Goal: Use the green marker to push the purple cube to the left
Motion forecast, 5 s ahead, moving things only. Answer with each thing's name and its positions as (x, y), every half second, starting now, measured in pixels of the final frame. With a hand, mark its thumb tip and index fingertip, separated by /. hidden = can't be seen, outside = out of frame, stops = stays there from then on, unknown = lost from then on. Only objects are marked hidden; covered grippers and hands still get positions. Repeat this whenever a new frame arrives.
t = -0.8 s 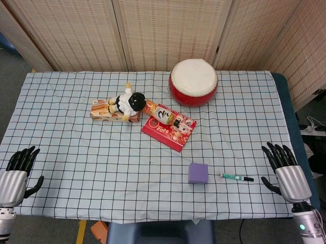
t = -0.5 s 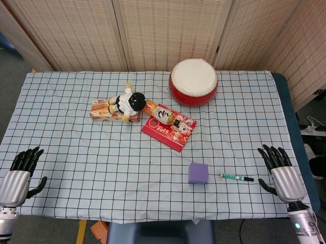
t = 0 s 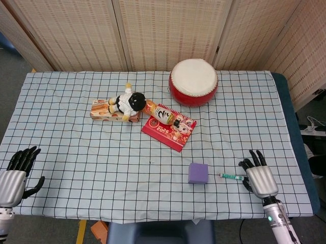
green marker: (236, 177) (236, 177) (236, 178) (237, 179) (237, 179) (237, 177) (234, 176) (220, 175) (200, 172) (181, 171) (163, 171)
purple cube: (198, 173) (198, 173) (198, 173) (198, 173) (198, 173) (198, 173) (198, 173) (193, 173) (173, 173) (155, 173) (138, 175)
right robot hand: (244, 179)/(240, 164) (236, 182)/(232, 169) (234, 182)/(231, 171) (232, 182)/(229, 172) (232, 182)/(230, 174) (232, 178)/(230, 170) (229, 177)/(226, 168) (214, 176)/(210, 168) (194, 174)/(190, 166) (175, 174)/(171, 165) (157, 175)/(153, 166)

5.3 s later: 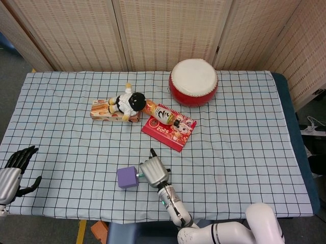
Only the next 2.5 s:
green marker: (153, 173) (138, 176) (140, 172) (201, 163) (221, 172) (221, 172)
purple cube: (128, 177) (112, 181) (108, 183) stops
left robot hand: (40, 177)/(38, 149) (39, 177)/(35, 149) (36, 177)/(33, 149) (41, 179)/(38, 151) (46, 179)/(44, 151) (39, 178)/(36, 151)
right robot hand: (147, 176)/(142, 168) (131, 179)/(126, 171) (133, 176)/(128, 167) (196, 166)/(191, 155) (218, 177)/(211, 160) (248, 174)/(246, 146)

